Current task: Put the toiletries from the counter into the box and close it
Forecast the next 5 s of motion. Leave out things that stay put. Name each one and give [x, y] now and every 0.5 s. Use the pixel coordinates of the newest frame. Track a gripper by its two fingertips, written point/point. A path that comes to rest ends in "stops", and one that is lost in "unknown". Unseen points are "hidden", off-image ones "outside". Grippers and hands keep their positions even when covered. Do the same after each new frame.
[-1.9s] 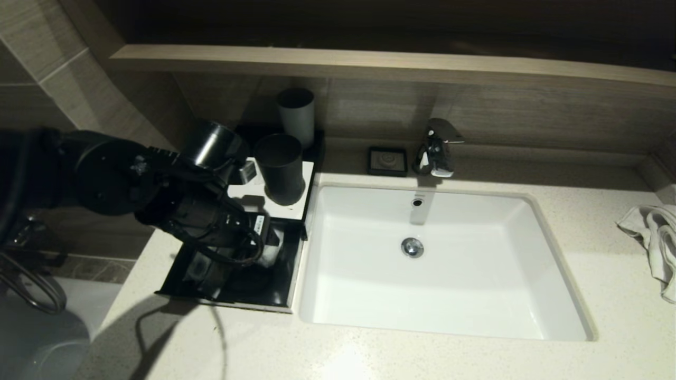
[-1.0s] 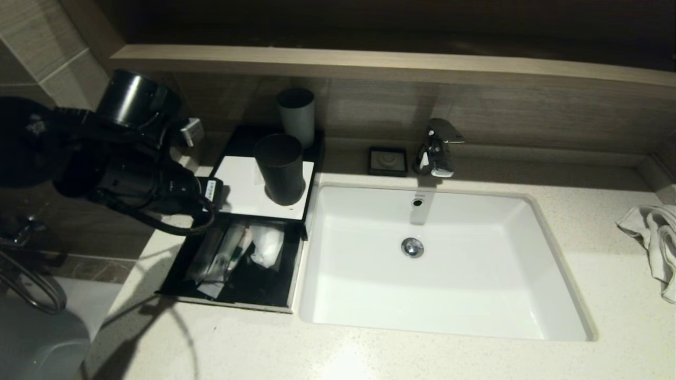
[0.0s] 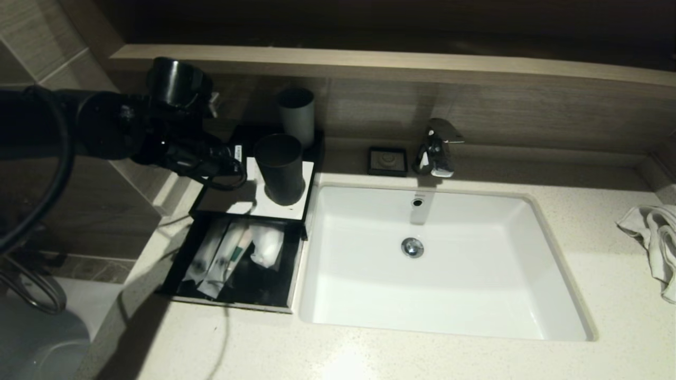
robot's left gripper: [235, 166]/[236, 166] [238, 157]/[239, 157] [234, 155]/[236, 155] [226, 156]/[227, 156] [231, 159]/[232, 159] [242, 160]/[243, 160] [240, 163]/[241, 163] [242, 166]/[243, 166] [246, 167]/[247, 167] [249, 164]/[249, 165] [250, 159]/[251, 159]

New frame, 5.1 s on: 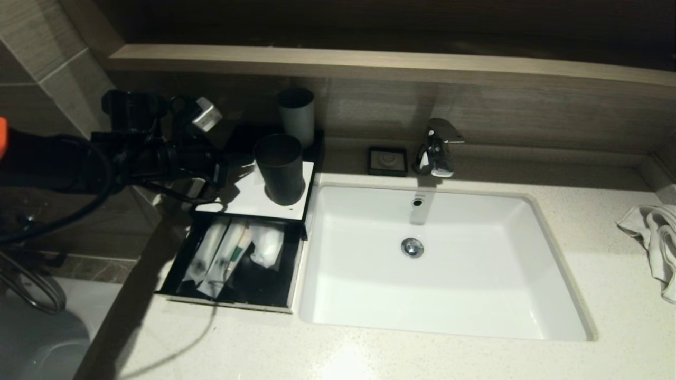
flat white packet: [288, 171] [288, 171] [288, 171] [288, 171] [288, 171] [288, 171] [294, 163] stops
robot's left gripper: [252, 157]/[252, 158] [255, 155]/[256, 156] [260, 155]/[261, 156] [254, 151]/[268, 166] [251, 151]/[273, 174] [251, 149]/[272, 170] [261, 158]/[262, 159] [257, 155]/[258, 155] [237, 133]/[238, 134] [206, 119]/[207, 120] [169, 122]/[170, 123]

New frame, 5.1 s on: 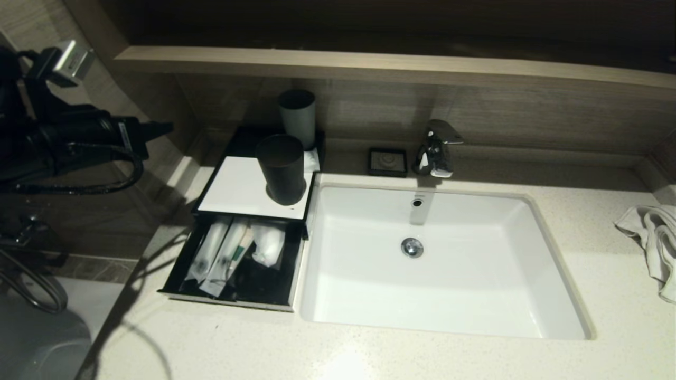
robot's left gripper: [167, 125]/[168, 125] [173, 139]/[175, 139] [175, 170]/[176, 170] [187, 200]/[189, 200] [193, 208]/[195, 209] [160, 205]/[162, 205] [117, 206]/[118, 206] [113, 213]/[115, 213] [161, 216]/[162, 216] [212, 210]/[213, 210] [238, 209]/[240, 209]

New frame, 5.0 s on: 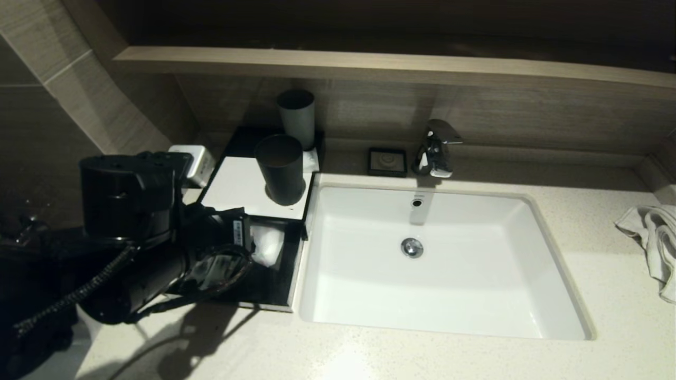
robot's left gripper: [238, 209]/[240, 209] [249, 217]/[258, 218] [235, 210]/[278, 213] [249, 204]/[302, 207] [255, 201]/[311, 202] [257, 200]/[313, 200] [259, 196]/[315, 196] [257, 191]/[312, 190] [260, 190]/[314, 188] stops

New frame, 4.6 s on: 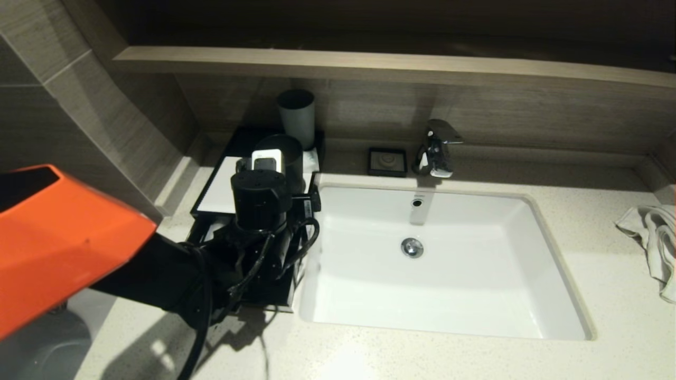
black cup: [281, 169] [281, 169] [279, 167] [274, 164] [259, 153] [245, 144] [241, 140] [241, 134] [240, 128] stops
robot's left gripper: [263, 188]/[315, 186] [262, 185]/[315, 183] [267, 180]/[305, 178] [270, 181]/[302, 180] [248, 166]/[281, 165] [232, 159]/[265, 157] [230, 157]/[262, 154] [228, 149]/[258, 145] [228, 141]/[258, 137] stops

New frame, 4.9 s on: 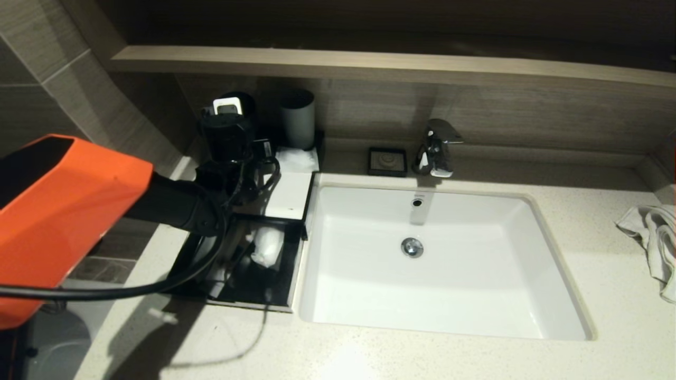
robot's left gripper: [230, 137]/[259, 134] [231, 135]/[260, 132] [230, 131]/[259, 127] [232, 129]/[259, 124] [234, 129]/[262, 124] [236, 128]/[263, 123] [235, 124]/[262, 119] [234, 125]/[261, 120] [229, 128]/[266, 121] [225, 126]/[267, 118] [216, 131]/[263, 122]

